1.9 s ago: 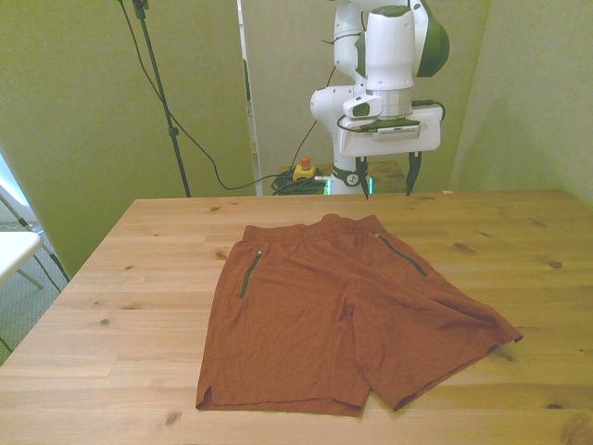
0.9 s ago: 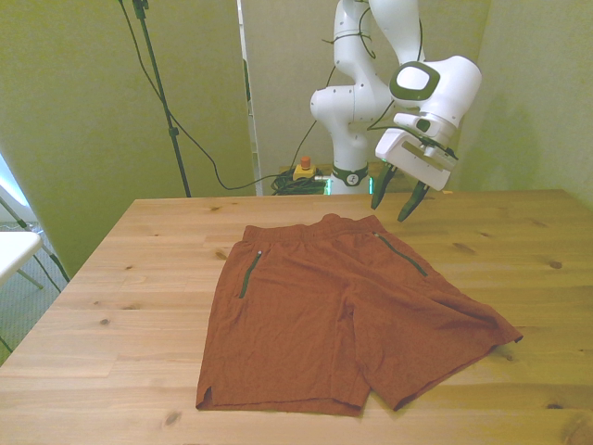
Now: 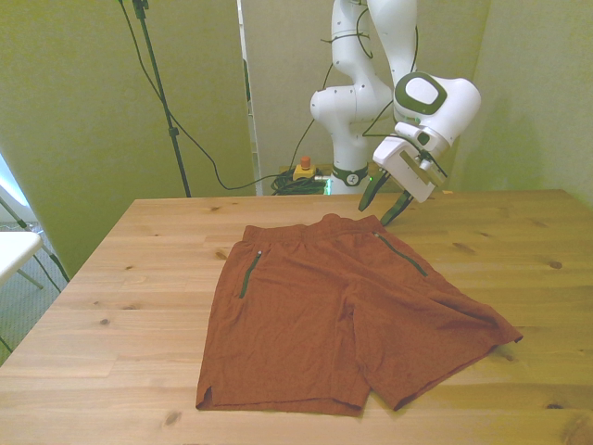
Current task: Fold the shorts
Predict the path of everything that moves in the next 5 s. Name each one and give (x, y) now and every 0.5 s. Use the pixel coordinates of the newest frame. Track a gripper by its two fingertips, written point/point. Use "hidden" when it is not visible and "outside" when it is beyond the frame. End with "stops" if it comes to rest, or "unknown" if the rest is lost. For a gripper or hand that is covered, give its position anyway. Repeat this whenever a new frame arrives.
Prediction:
rust-orange shorts: (339, 318) (339, 318) (339, 318) (339, 318) (340, 317) (347, 310) (338, 309) (320, 310) (318, 313) stops
gripper: (364, 208)/(383, 222) (352, 208)/(369, 224) (355, 213)/(368, 225) (362, 219)/(368, 224) (369, 219)/(369, 219) (372, 193)/(372, 193) (325, 191)/(325, 191) (294, 183)/(294, 183) (273, 231)/(273, 231) (265, 233)/(275, 234) (291, 195)/(320, 196)

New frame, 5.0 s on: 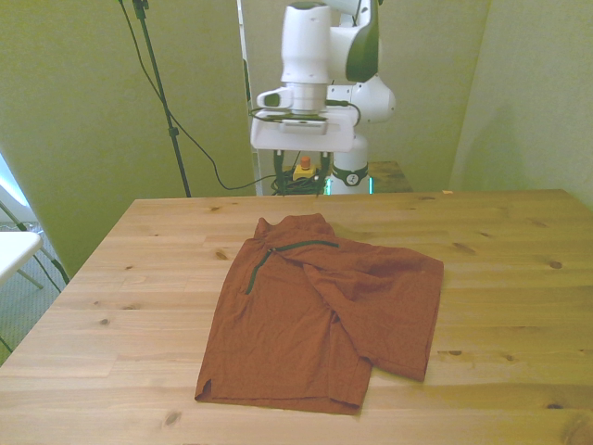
rust-orange shorts: (317, 316) (317, 316) (317, 316) (317, 316) (317, 316) (317, 316) (317, 316) (315, 316) (306, 319) (296, 322) (289, 325)
gripper: (291, 195)/(320, 196) (386, 225)/(414, 227) (386, 231)/(409, 237) (391, 244)/(413, 249) (388, 256)/(412, 261) (385, 264)/(406, 267) (394, 269)/(403, 270) (397, 268)/(398, 268) (350, 262)/(350, 262) (303, 282)/(303, 282) (252, 290)/(252, 290)

